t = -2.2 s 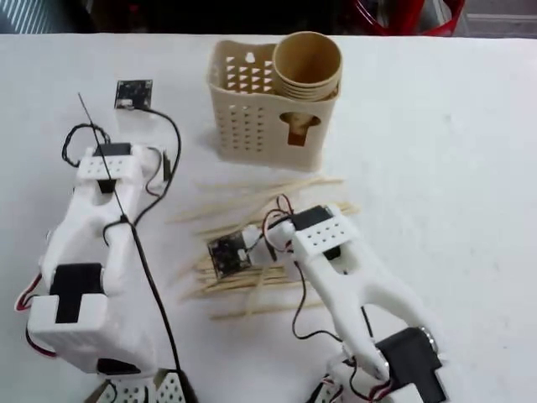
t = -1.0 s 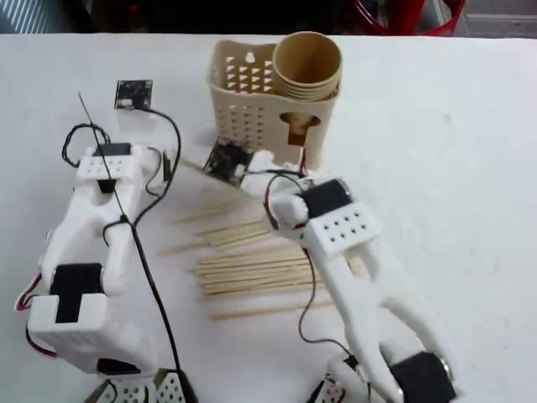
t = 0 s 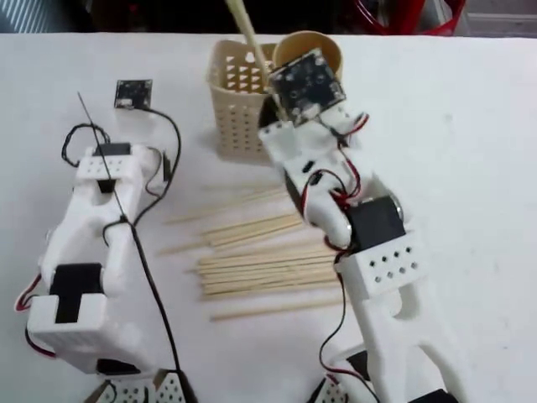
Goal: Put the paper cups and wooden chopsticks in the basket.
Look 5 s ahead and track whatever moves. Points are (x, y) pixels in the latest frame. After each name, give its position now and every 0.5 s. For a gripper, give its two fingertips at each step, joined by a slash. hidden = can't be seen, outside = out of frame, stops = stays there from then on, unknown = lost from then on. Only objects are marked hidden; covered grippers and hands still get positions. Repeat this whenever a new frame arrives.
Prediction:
wooden chopstick: (268, 77) (247, 67) (227, 57) hidden (231, 84) (231, 84) (231, 84) (231, 84) hidden hidden hidden
wooden chopstick: (270, 220) (270, 220) (270, 220) (270, 220) (270, 220) (270, 220) (267, 218) (263, 215) (252, 168) (240, 110) (228, 52)
left gripper: (141, 168)/(131, 168) (141, 168)/(131, 168) (141, 168)/(131, 168) (139, 165)/(129, 165) (191, 204)/(183, 190) (220, 231)/(214, 213) (226, 235)/(223, 220) (229, 228)/(227, 220) (229, 181)/(226, 175) (229, 123)/(224, 119) (228, 65)/(222, 62)
right gripper: (272, 94)/(279, 92) (250, 81)/(257, 78) (228, 67)/(235, 64) (233, 77)/(252, 69) (307, 198)/(321, 185) (333, 246)/(346, 234) (341, 257)/(354, 245) stops

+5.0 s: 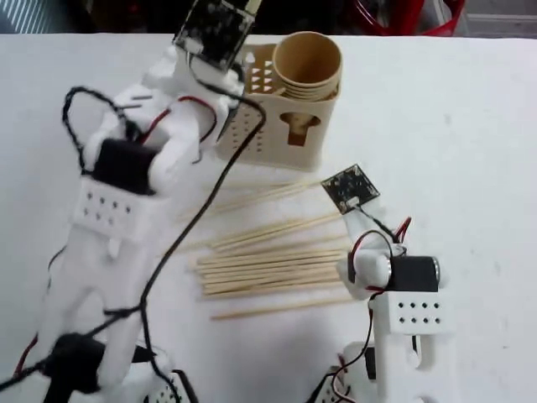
wooden chopstick: (228, 52) (233, 49) (250, 70) (260, 84) (259, 86) stops
wooden chopstick: (239, 205) (239, 205) (239, 205) (239, 205) (239, 205) (239, 205) (239, 205) (239, 205) (239, 205) (244, 210) (253, 220)
left gripper: (228, 65)/(222, 62) (236, 57)/(229, 56) (237, 58)/(221, 56) (208, 80)/(187, 77) (161, 115)/(141, 114) (122, 144)/(104, 144) (120, 148)/(103, 149) stops
right gripper: (341, 257)/(354, 245) (341, 257)/(354, 245) (341, 257)/(354, 245) (331, 252)/(343, 239) (315, 245)/(325, 229) (296, 237)/(303, 220) (263, 230)/(266, 211) (247, 221)/(248, 201) (247, 214)/(247, 198) (247, 210)/(248, 198) (248, 206)/(249, 197)

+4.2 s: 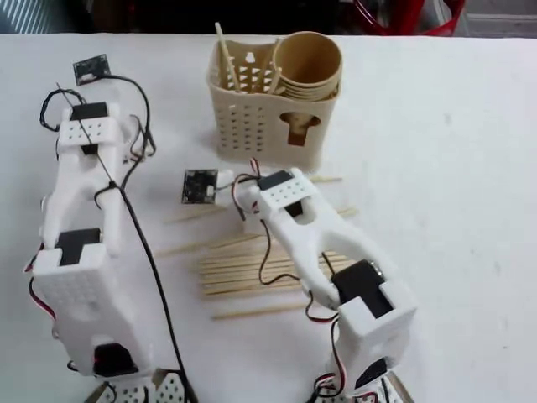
wooden chopstick: (253, 199) (254, 199) (255, 200) (254, 186) (245, 114) (236, 52) (234, 63) (237, 78) (253, 102) stops
wooden chopstick: (239, 205) (248, 214) (256, 223) (263, 231) (263, 231) (263, 231) (263, 231) (263, 231) (263, 231) (263, 231) (262, 217)
left gripper: (119, 149)/(102, 151) (119, 149)/(102, 151) (119, 149)/(102, 151) (119, 149)/(102, 151) (119, 149)/(102, 151) (119, 149)/(102, 151) (121, 150)/(104, 152) (138, 161)/(123, 159) (205, 211)/(198, 189) (219, 233)/(217, 209) (221, 227)/(219, 213)
right gripper: (247, 212)/(247, 198) (248, 208)/(248, 197) (249, 205)/(250, 196) (249, 190)/(251, 183) (245, 126)/(250, 122) (238, 67)/(245, 64) (231, 66)/(244, 60) (235, 87)/(252, 78) (286, 188)/(298, 173) (337, 242)/(350, 229) (344, 247)/(358, 235)

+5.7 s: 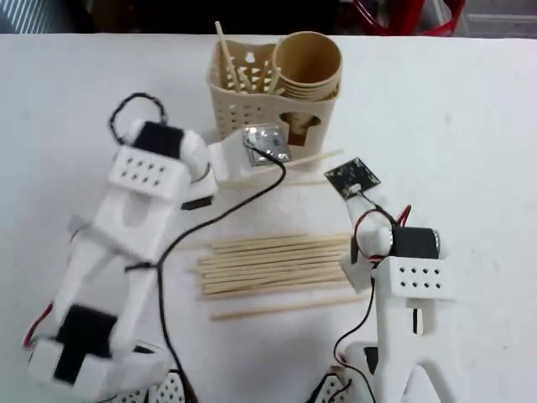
wooden chopstick: (268, 170) (213, 54) (229, 48) (243, 60) (254, 82) (257, 86) (257, 86) (257, 86) (257, 86) (257, 86) hidden
wooden chopstick: (229, 243) (229, 243) (229, 243) (229, 243) (229, 243) (229, 243) (229, 243) (234, 233) (238, 205) (241, 143) (253, 67)
left gripper: (210, 190)/(208, 183) (190, 82)/(185, 77) (225, 63)/(219, 61) (204, 58)/(192, 58) (146, 63)/(126, 63) (107, 129)/(89, 131) (90, 165)/(73, 169) (87, 168)/(71, 171) (87, 168)/(71, 171) (91, 166)/(74, 169) (97, 163)/(80, 166)
right gripper: (344, 247)/(358, 235) (342, 252)/(357, 240) (339, 253)/(353, 241) (334, 250)/(348, 238) (330, 245)/(343, 231) (280, 238)/(283, 220) (252, 242)/(250, 223) (251, 237)/(250, 228) (252, 213)/(254, 206) (259, 165)/(264, 160) (257, 83)/(263, 80)

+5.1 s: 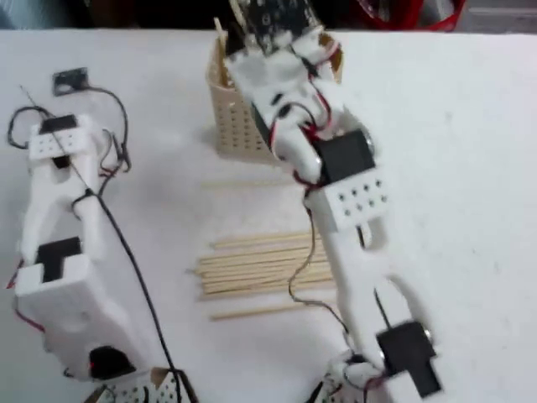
wooden chopstick: (256, 52) (237, 49) (244, 69) (250, 90) (249, 97) stops
left gripper: (98, 162)/(81, 165) (103, 162)/(86, 165) (130, 167)/(113, 162) (156, 171)/(141, 160) (204, 186)/(195, 168) (210, 186)/(203, 168) (208, 186)/(201, 168) (202, 194)/(199, 173) (198, 204)/(198, 180) (206, 212)/(207, 188) (213, 202)/(214, 186)
right gripper: (256, 65)/(263, 62) (237, 59)/(244, 55) (258, 89)/(270, 81) (279, 120)/(297, 107) (344, 215)/(358, 201) (341, 270)/(354, 257) (337, 262)/(351, 249) stops

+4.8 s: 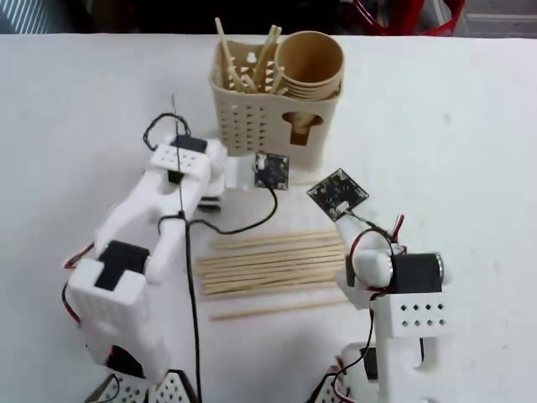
wooden chopstick: (270, 185) (269, 185) (264, 200) (242, 201) (199, 103) (207, 46) (232, 44) (251, 68) (259, 84) stops
left gripper: (212, 207)/(213, 186) (214, 195)/(215, 186) (212, 200)/(213, 193) (185, 203)/(185, 196) (180, 111)/(176, 107) (209, 57)/(203, 56) (236, 55)/(229, 54) (245, 59)/(232, 57) (216, 60)/(197, 57) (140, 85)/(120, 84) (129, 176)/(111, 174)
right gripper: (337, 262)/(351, 249) (337, 262)/(351, 249) (337, 262)/(351, 249) (337, 262)/(351, 249) (337, 262)/(351, 249) (335, 263)/(349, 250) (334, 264)/(347, 251) (334, 264)/(347, 251) (334, 264)/(347, 251) (322, 253)/(332, 237) (270, 250)/(270, 231)

